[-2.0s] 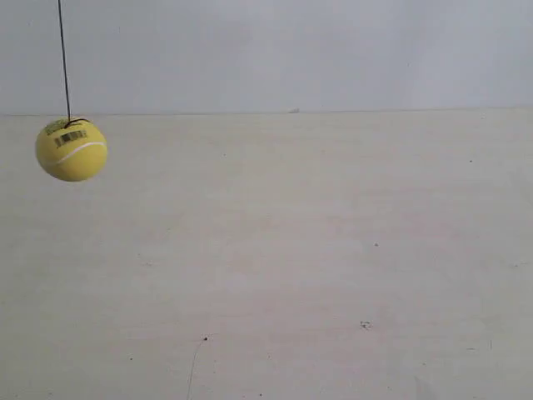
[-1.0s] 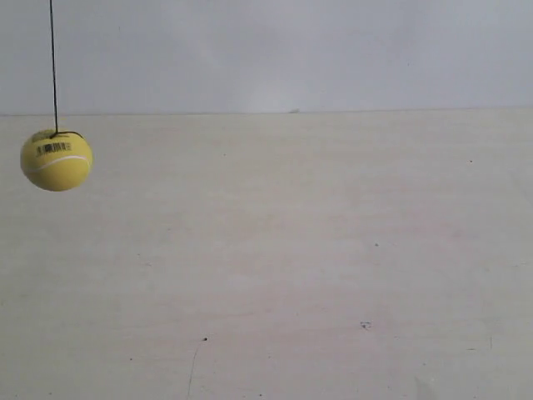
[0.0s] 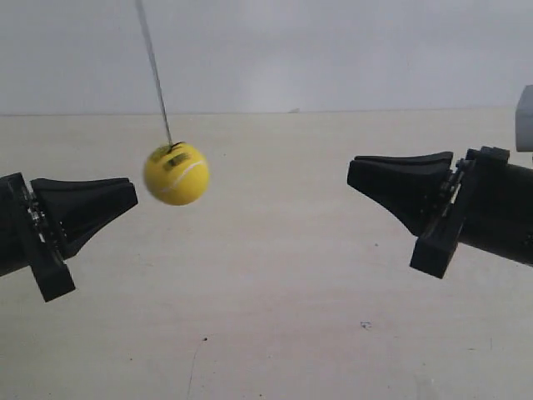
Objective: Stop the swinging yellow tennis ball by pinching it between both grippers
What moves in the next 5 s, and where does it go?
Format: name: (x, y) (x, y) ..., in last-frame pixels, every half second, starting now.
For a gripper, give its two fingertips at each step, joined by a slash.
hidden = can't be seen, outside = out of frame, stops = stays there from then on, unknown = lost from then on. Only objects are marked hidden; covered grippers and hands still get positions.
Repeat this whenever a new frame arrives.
yellow tennis ball: (177, 173) (216, 133) (203, 134) (158, 134) (185, 168) (210, 181) (200, 181) (189, 181) (201, 190) (198, 189) (197, 187)
robot's left gripper: (133, 189)/(134, 191) (152, 181)/(154, 183) (181, 192)/(183, 195) (180, 189)/(182, 192) (180, 189)/(182, 192) (182, 193)/(184, 196) (180, 190)/(182, 194) (141, 177)/(143, 179) (158, 183)/(160, 186) (161, 184)/(163, 187) (162, 185)/(164, 189)
robot's right gripper: (351, 169)/(351, 169) (303, 176)/(303, 176) (274, 180)/(274, 180) (275, 181)/(275, 181) (273, 184)/(273, 184) (274, 185)/(274, 185) (270, 203)/(270, 203) (269, 201)/(269, 201) (269, 201)/(269, 201) (235, 213)/(235, 213) (237, 191)/(237, 191)

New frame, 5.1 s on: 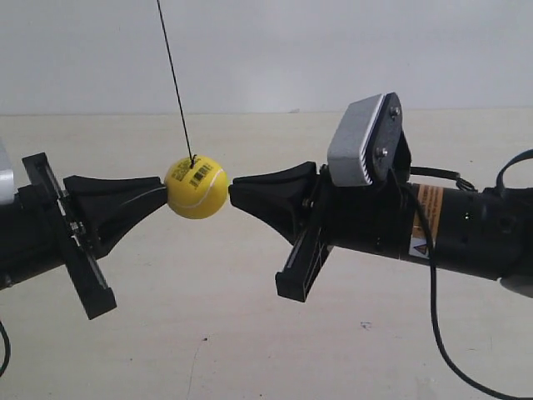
yellow tennis ball: (197, 187) (197, 191) (196, 192) (197, 194) (198, 196) (199, 198) (199, 198) (198, 202) (201, 218) (196, 215) (191, 212)
robot's left gripper: (162, 186)/(165, 189) (164, 189)/(166, 192) (166, 193)/(168, 196) (166, 193)/(168, 196) (166, 193)/(168, 196) (166, 193)/(168, 197) (166, 193)/(168, 197) (166, 193)/(168, 197) (165, 190)/(167, 194) (32, 139)/(36, 141) outside
robot's right gripper: (233, 191)/(233, 191) (217, 207)/(217, 207) (216, 210)/(216, 210) (216, 210)/(216, 210) (215, 212)/(215, 212) (215, 212)/(215, 212) (215, 212)/(215, 212) (223, 209)/(223, 209) (279, 161)/(279, 161) (305, 125)/(305, 125) (344, 82)/(344, 82)

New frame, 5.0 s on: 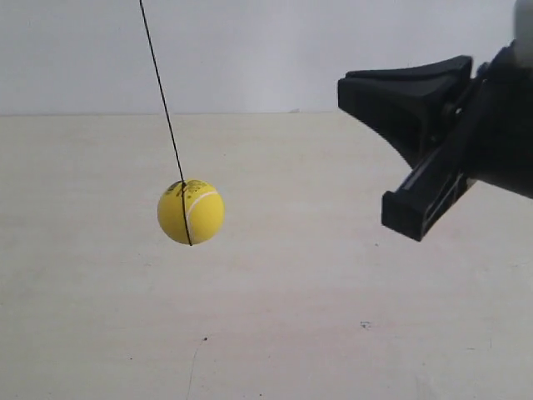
yellow tennis ball: (191, 212) (177, 229) (174, 215) (176, 227) (181, 230) (189, 233) (188, 245) (187, 258) (189, 256) (193, 246) (189, 267)
robot's right gripper: (344, 82)/(344, 82) outside outside stops

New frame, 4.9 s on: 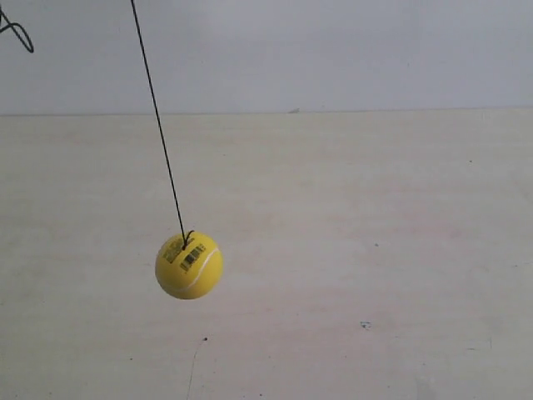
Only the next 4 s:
yellow tennis ball: (189, 266) (187, 271) (195, 247) (182, 286) (199, 251) (177, 278) (199, 260) (184, 262) (187, 278)

